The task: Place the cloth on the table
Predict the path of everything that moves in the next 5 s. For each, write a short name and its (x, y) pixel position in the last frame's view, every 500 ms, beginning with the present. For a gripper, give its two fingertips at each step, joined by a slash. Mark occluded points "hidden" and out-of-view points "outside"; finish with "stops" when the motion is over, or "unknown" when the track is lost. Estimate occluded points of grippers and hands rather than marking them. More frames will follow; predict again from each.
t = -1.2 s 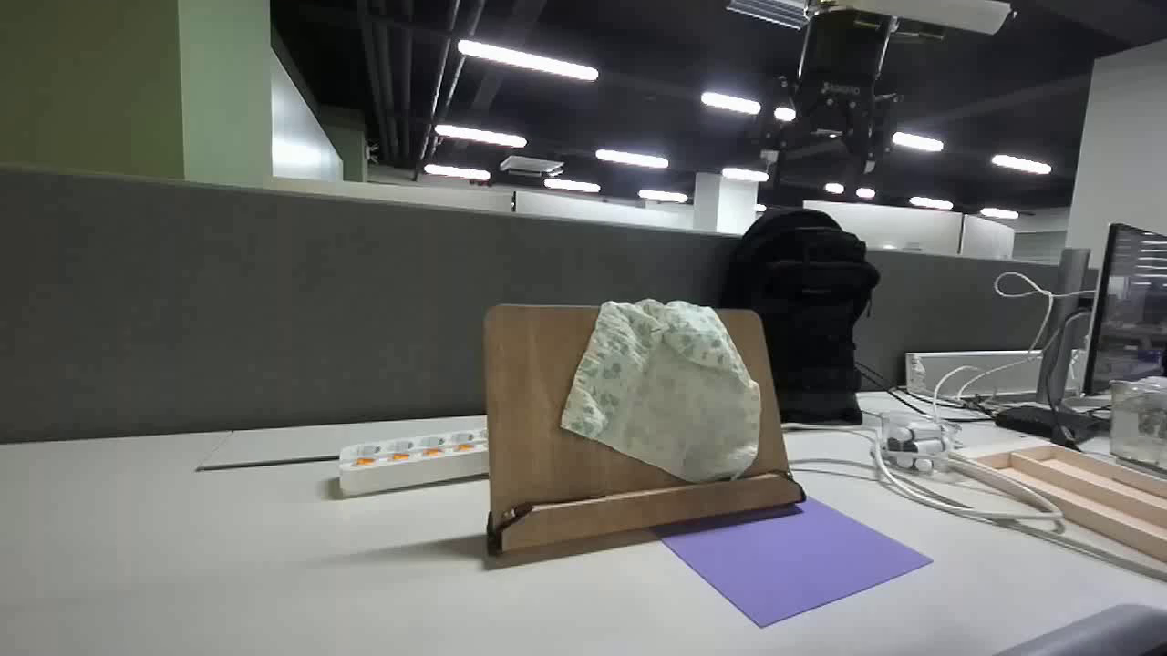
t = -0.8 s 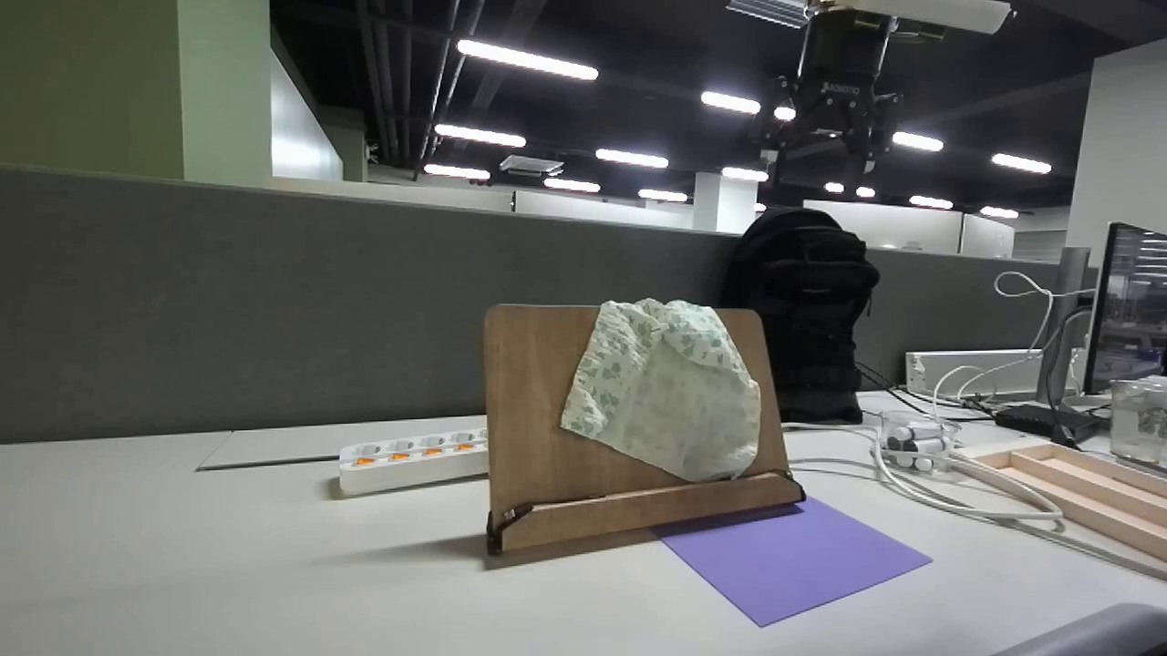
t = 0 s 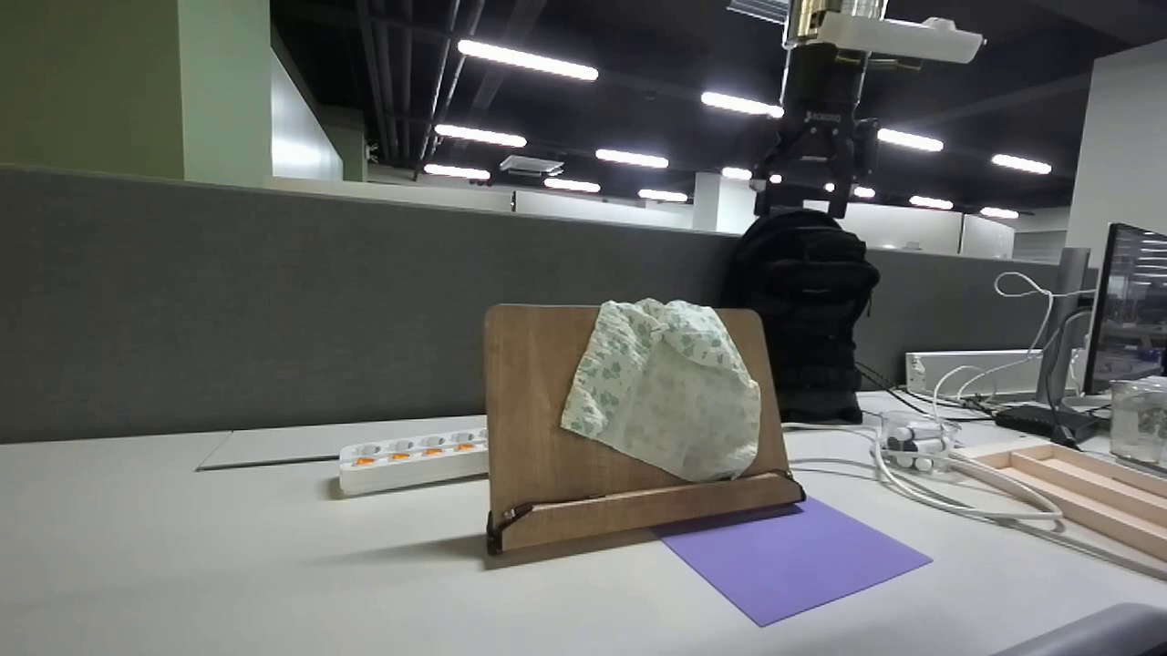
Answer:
green patterned white cloth: (664, 386) (664, 386) (664, 386) (664, 386) (664, 386) (668, 386) (695, 381) (759, 366) (823, 351) (865, 361) (863, 423)
black robot gripper: (759, 215)/(837, 219) (716, 242)/(789, 249) (673, 270)/(741, 279) (639, 297)/(697, 307) (645, 316)/(676, 322) (660, 314)/(672, 316) (695, 296)/(704, 298) (765, 265)/(774, 266) (834, 234)/(843, 234) (875, 224)/(893, 225) (859, 258)/(903, 261)

